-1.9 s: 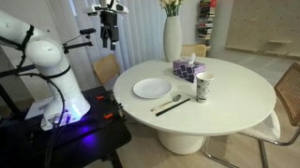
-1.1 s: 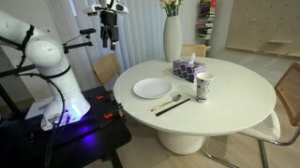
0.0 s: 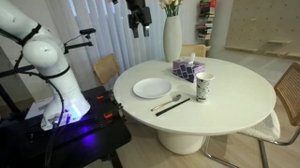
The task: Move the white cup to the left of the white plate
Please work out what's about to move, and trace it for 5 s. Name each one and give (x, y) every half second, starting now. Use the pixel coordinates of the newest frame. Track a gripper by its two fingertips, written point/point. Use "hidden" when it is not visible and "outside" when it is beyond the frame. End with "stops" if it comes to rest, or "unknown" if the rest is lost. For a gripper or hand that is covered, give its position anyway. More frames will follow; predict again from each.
gripper: (148, 36)/(138, 38) (176, 31)/(162, 34) (196, 36)/(179, 38) (207, 48)/(189, 48) (209, 53)/(191, 53) (208, 61)/(191, 59) (207, 68)/(190, 66) (206, 72)/(189, 69) (206, 77)/(189, 74) (205, 81)/(189, 78) (202, 82)/(194, 80)

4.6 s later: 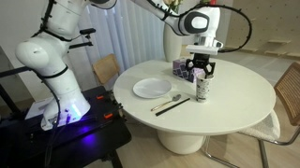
white patterned paper cup: (203, 87) (204, 88) (204, 85) (205, 68) (202, 51) (184, 43) (164, 45) (153, 48) (142, 51) (142, 52) (141, 56)
gripper: (205, 81)/(190, 78) (201, 82)/(195, 80) (199, 81)/(198, 81) (201, 70)/(201, 70) (195, 45)/(195, 45) (175, 37)/(175, 37) (158, 41)/(157, 41) (146, 44)/(145, 44) (137, 46)/(137, 46) (137, 47)/(137, 47) (135, 53)/(134, 53)

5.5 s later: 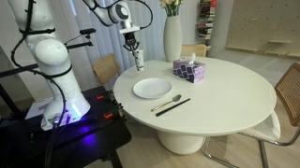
white patterned paper cup: (139, 60) (141, 63) (142, 66) (142, 68) (142, 69) stops
gripper: (134, 56)/(134, 56) (136, 59)/(136, 59) (137, 62)/(137, 62) (138, 65)/(138, 65) (137, 66)/(137, 66) (138, 66)/(136, 66) (141, 65)/(133, 66) (142, 63)/(132, 65) (141, 57)/(131, 59) (135, 37)/(124, 41) (130, 20)/(118, 25)

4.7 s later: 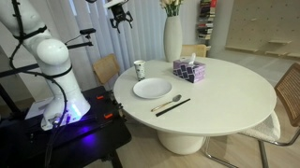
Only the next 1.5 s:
gripper: (132, 29)/(121, 34) (133, 17)/(120, 23) (135, 16)/(122, 22) (135, 16)/(122, 22)

